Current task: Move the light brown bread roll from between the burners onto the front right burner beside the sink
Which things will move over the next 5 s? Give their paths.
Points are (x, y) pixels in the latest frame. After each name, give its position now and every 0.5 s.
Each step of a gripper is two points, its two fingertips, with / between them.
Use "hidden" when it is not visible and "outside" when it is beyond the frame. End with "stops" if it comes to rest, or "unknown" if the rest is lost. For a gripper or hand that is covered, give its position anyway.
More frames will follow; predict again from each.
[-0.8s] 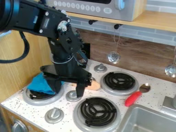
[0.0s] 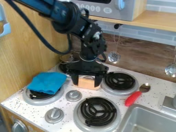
light brown bread roll: (86, 84) (86, 84) (86, 84) (86, 84) (86, 84) (86, 84) (84, 86) (89, 81) (90, 80) (92, 90) (87, 107)
black robot gripper: (76, 85)/(96, 87) (72, 80)/(88, 77) (73, 82)/(86, 75) (79, 84)/(90, 76) (81, 86)/(91, 77) (79, 88)/(88, 80) (80, 91)/(87, 83) (84, 87)/(93, 81) (85, 85)/(96, 81) (86, 92)/(99, 92) (82, 108)/(95, 111)

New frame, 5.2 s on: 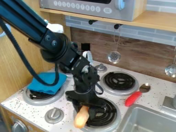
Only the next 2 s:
light brown bread roll: (84, 114) (84, 113) (88, 108) stops
black robot gripper: (79, 115)/(92, 119) (80, 113)/(92, 117) (83, 107)/(95, 111) (79, 106)/(96, 109) (84, 103)/(102, 106)

